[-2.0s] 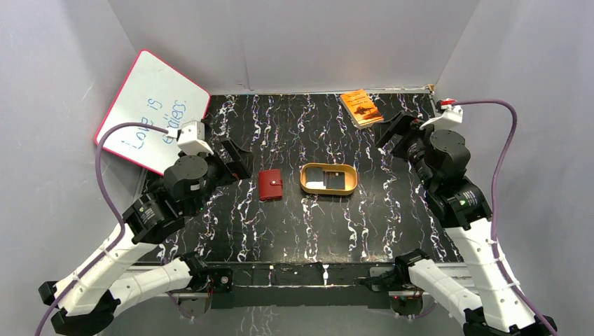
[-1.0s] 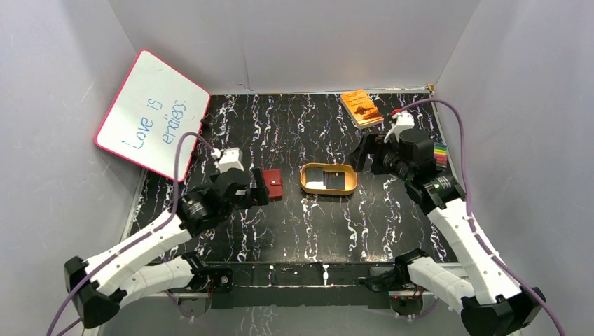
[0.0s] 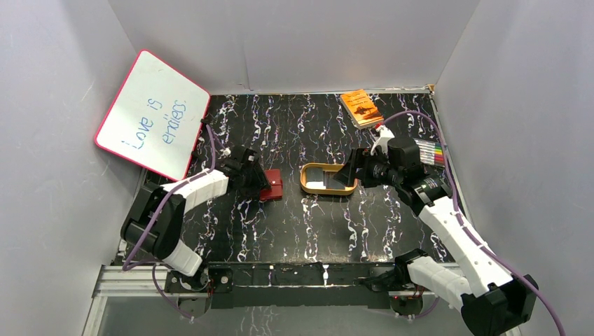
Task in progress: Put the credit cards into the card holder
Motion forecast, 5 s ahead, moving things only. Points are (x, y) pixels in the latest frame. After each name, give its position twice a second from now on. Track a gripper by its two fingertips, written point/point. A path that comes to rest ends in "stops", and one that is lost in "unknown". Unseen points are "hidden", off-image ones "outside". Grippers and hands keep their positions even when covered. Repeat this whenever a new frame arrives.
red card holder: (270, 185) (276, 188) (277, 214) (275, 222) stops
robot's left gripper: (259, 193)/(270, 188) (268, 196)/(271, 195) (270, 223)/(272, 222) (259, 228)/(268, 223) (266, 216)/(268, 214) (269, 213)/(269, 213) (269, 219)/(269, 219) stops
robot's right gripper: (335, 176)/(355, 175) (323, 182)/(342, 179) (296, 207)/(314, 203) (282, 216)/(296, 212) (276, 218)/(288, 215) (276, 219)/(289, 215) (275, 221)/(289, 216) (275, 221)/(289, 216) (276, 220)/(289, 215) (278, 219)/(295, 212) (281, 217)/(290, 213)

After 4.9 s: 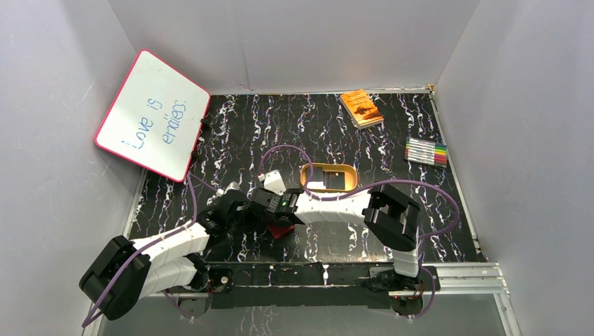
red card holder: (277, 222) (277, 222) (279, 222) (287, 224) (295, 225) (288, 224) (289, 225) (295, 227) (301, 228) (314, 232) (315, 232)
robot's left gripper: (271, 220)/(271, 220) (271, 220)/(271, 220) (273, 220)/(273, 220) (271, 222)/(281, 216) (269, 225)/(285, 216) (277, 221)/(292, 214) (273, 227)/(280, 224) (272, 227)/(280, 224) (271, 225)/(286, 219) (277, 221)/(292, 215) (277, 220)/(292, 215)
robot's right gripper: (282, 216)/(288, 214) (284, 215)/(284, 215) (298, 211)/(298, 211) (306, 216)/(306, 216) (305, 217)/(305, 217) (296, 215)/(296, 215) (302, 215)/(302, 215) (322, 226)/(322, 226) (343, 237)/(343, 237) (350, 238)/(357, 240) (345, 222)/(363, 226)

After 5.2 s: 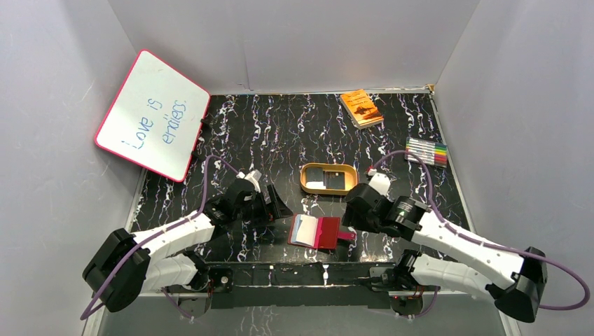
red card holder: (315, 232) (315, 232) (313, 232) (306, 230) stops
robot's left gripper: (277, 220)/(292, 215) (277, 220)/(292, 215) (280, 221)/(294, 216) (282, 226)/(294, 223) (281, 220)/(294, 216) (285, 225)/(300, 222) (288, 226)/(303, 224) (294, 226)/(304, 224) (299, 224)/(307, 222) (307, 224)/(312, 223) (300, 226)/(313, 224)
robot's right gripper: (344, 220)/(362, 224) (315, 221)/(321, 221) (329, 230)/(333, 231) (323, 228)/(326, 228) stops

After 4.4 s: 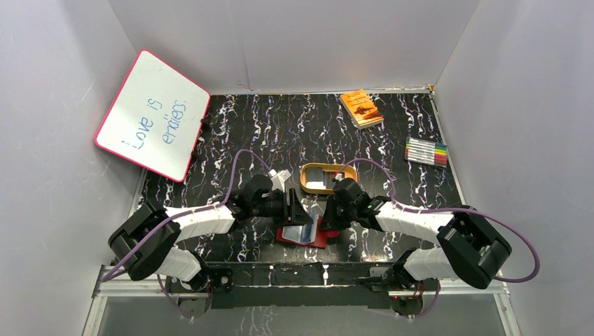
robot's right gripper: (320, 227)/(322, 227) (320, 227)/(322, 227) (321, 228)/(323, 228) (319, 227)/(321, 227) (315, 226)/(317, 227) (314, 226)/(319, 226) (311, 229)/(323, 230) (311, 230)/(320, 230) (317, 231)/(326, 232) (311, 228)/(325, 228) (306, 232)/(320, 230)

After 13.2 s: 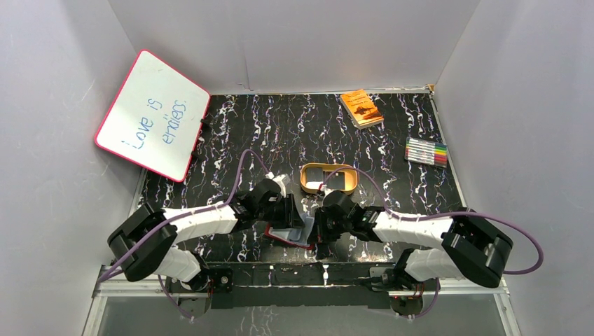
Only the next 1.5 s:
robot's left gripper: (298, 226)/(304, 226) (295, 223)/(298, 223) (290, 221)/(292, 221) (282, 222)/(282, 222)

